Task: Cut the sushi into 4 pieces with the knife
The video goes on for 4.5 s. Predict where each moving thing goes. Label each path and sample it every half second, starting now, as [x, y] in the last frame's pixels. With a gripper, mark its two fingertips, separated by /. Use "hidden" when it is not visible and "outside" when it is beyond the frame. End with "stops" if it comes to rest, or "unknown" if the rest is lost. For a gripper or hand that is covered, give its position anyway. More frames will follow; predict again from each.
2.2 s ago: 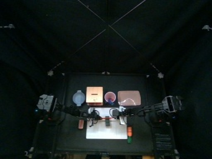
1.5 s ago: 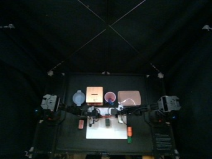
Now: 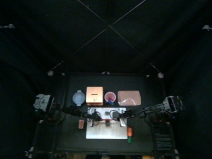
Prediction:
red knife: [108, 120] [108, 121] [108, 122] [108, 119] [107, 120] [107, 122] stops
dark green sushi piece: [107, 120] [107, 120] [107, 119] [107, 117] stops
robot's left gripper: [101, 120]/[100, 121] [100, 122]/[100, 123] [100, 122]/[100, 123] [102, 117]/[101, 118] [101, 117]/[101, 118] [100, 123]/[100, 124] [101, 124]/[101, 125] [101, 124]/[101, 125] [101, 123]/[101, 124] [102, 120]/[102, 121]

